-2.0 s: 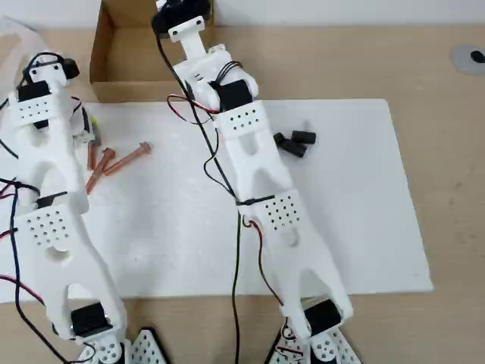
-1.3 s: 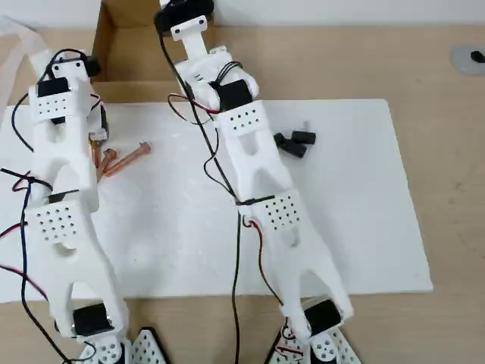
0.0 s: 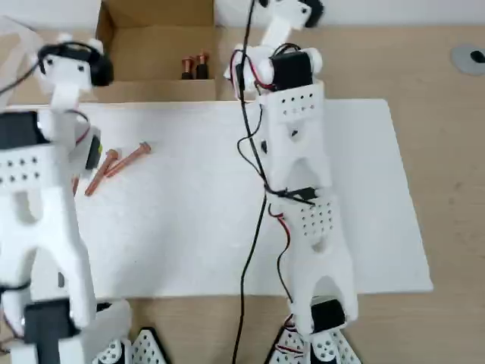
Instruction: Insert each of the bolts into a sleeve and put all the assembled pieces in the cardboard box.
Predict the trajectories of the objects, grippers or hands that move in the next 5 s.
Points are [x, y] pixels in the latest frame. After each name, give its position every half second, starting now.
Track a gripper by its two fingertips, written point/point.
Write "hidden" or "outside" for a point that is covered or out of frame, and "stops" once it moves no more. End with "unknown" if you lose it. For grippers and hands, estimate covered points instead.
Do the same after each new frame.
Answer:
copper bolt: [80, 171] [86, 182] [86, 182] [86, 182] [80, 174] [71, 160] [59, 164] [63, 166] [66, 151] [91, 147] [124, 146]
black sleeve: [274, 142] [274, 142] [273, 142] [272, 142] [261, 136] [244, 128] hidden hidden hidden [195, 182] [173, 189]
left gripper: [76, 154]/[99, 150] [82, 172]/[97, 172] [83, 172]/[94, 172] [83, 172]/[94, 172] [77, 165]/[87, 165] [65, 153]/[76, 153] [52, 158]/[66, 155] [55, 157]/[69, 152] [57, 141]/[71, 135] [82, 138]/[96, 131] [114, 139]/[129, 133]
right gripper: [254, 95]/[277, 97] [261, 121]/[286, 127] [268, 130]/[288, 141] [269, 133]/[280, 146] [259, 130]/[268, 143] [241, 122]/[251, 133] [234, 95]/[249, 94] [232, 117]/[247, 112] [219, 159]/[234, 150] [186, 186]/[201, 173] [161, 193]/[176, 176]

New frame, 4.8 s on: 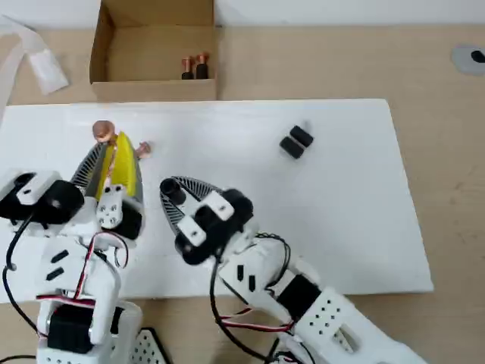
copper bolt: [115, 146] [136, 145] [145, 149] [151, 153] [149, 161] [154, 170] [151, 170] [154, 170] [160, 170] [150, 162] [155, 167]
left gripper: [107, 139]/[121, 132] [125, 140]/[140, 133] [134, 144]/[149, 138] [139, 148]/[156, 142] [137, 155]/[153, 150] [143, 165]/[159, 159] [139, 165]/[155, 160] [141, 164]/[158, 159] [149, 165]/[165, 158] [138, 155]/[153, 149] [144, 160]/[159, 154]

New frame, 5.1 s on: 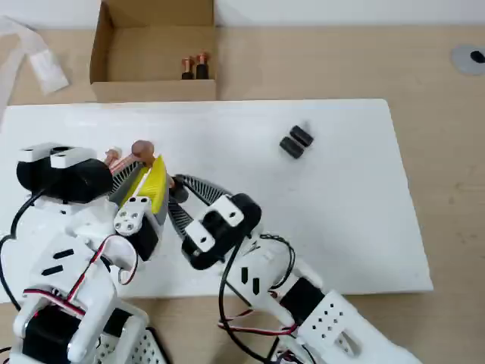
copper bolt: [156, 168] [167, 172] [178, 177] [189, 182] hidden hidden hidden hidden hidden hidden hidden
copper bolt: [101, 171] [101, 171] [101, 171] [101, 171] [101, 171] [101, 171] [101, 171] [101, 171] [101, 171] [104, 171] [110, 165]
black sleeve: [177, 190] [182, 189] [187, 188] [192, 187] hidden hidden hidden hidden hidden hidden hidden
copper bolt with black sleeve: [202, 67] [202, 67] [202, 67] [202, 67] hidden hidden hidden [189, 67] stops
left gripper: [145, 162]/[161, 155] [145, 170]/[167, 166] [145, 178]/[174, 177] [145, 186]/[181, 187] [66, 153]/[102, 146] [54, 154]/[90, 145] [55, 155]/[90, 146] [59, 163]/[93, 160] [70, 150]/[96, 157] [97, 149]/[119, 159] [105, 149]/[122, 158]
right gripper: [167, 194]/[180, 175] [172, 192]/[186, 173] [178, 190]/[191, 171] [183, 187]/[196, 169] [195, 98]/[210, 88] [194, 74]/[210, 68] [197, 78]/[212, 72] [196, 79]/[226, 61] [201, 70]/[231, 55] [208, 68]/[239, 55] [209, 68]/[239, 55]

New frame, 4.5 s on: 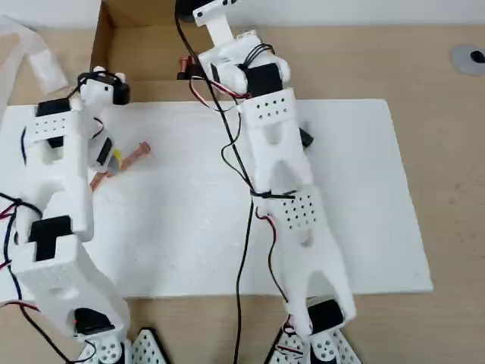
copper bolt: [104, 171] [110, 165] [117, 159] [96, 158] [61, 160] hidden [58, 136] [61, 141] [66, 148] [68, 152] [68, 152]
copper bolt: [128, 159] [121, 165] [114, 170] hidden [57, 177] [57, 177] [59, 177] hidden hidden hidden hidden
left gripper: [97, 149]/[119, 159] [105, 149]/[122, 158] [113, 149]/[125, 157] [93, 147]/[103, 153] [65, 137]/[76, 141] [59, 137]/[70, 140] [57, 127]/[69, 128] [57, 124]/[70, 124] [61, 136]/[75, 134] [64, 143]/[78, 140] [64, 143]/[79, 140]
right gripper: [208, 68]/[239, 55] [209, 68]/[239, 55] [209, 68]/[239, 55] [209, 68]/[239, 55] [210, 68]/[240, 55] [212, 71]/[242, 58] [269, 70]/[301, 60] [299, 86]/[330, 78] [285, 117]/[314, 106] [279, 139]/[304, 125] [283, 148]/[303, 130]

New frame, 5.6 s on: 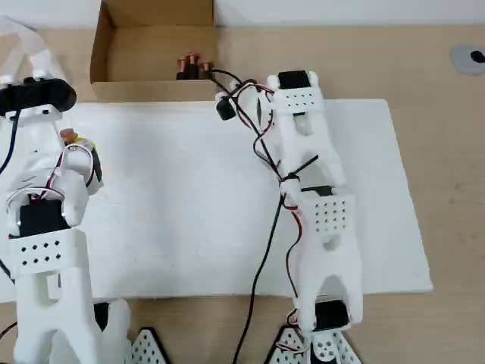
copper bolt: [68, 152] [68, 152] [66, 141] [62, 124] [72, 115] [110, 120] [144, 124] [155, 130] [162, 136] [154, 137] [157, 134]
black sleeve: hidden hidden hidden hidden hidden [179, 152] [179, 144] [180, 140] stops
left gripper: [64, 143]/[79, 140] [64, 143]/[79, 140] [58, 132]/[71, 126] [48, 113]/[59, 105] [53, 104]/[64, 91] [92, 106]/[104, 93] [130, 109]/[144, 98] [144, 116]/[158, 106] [152, 124]/[166, 115] [143, 124]/[160, 115] [146, 121]/[162, 111]
right gripper: [286, 154]/[299, 137] [287, 154]/[298, 139] [261, 154]/[272, 140] [216, 154]/[228, 141] [181, 154]/[195, 141] [172, 157]/[187, 144] [171, 151]/[187, 138] [172, 147]/[189, 134] stops

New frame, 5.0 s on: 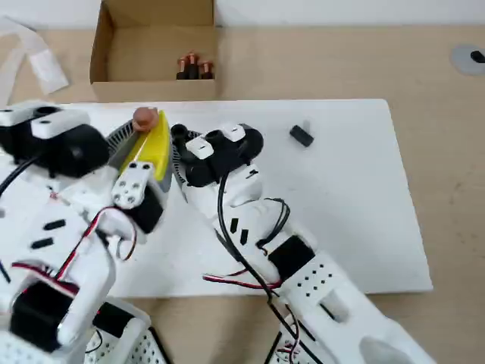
copper bolt: [157, 134] [161, 126] [165, 122] [169, 124] [168, 125] [164, 134] [155, 147] [139, 129] [127, 94] [139, 90] [150, 85]
left gripper: [146, 121]/[162, 111] [149, 111]/[165, 100] [153, 106]/[168, 95] [157, 109]/[172, 100] [155, 110]/[170, 101] [159, 115]/[171, 109] [164, 118]/[171, 118] [144, 95]/[152, 94] [126, 75]/[137, 72] [137, 74]/[148, 70] [147, 72]/[159, 68]

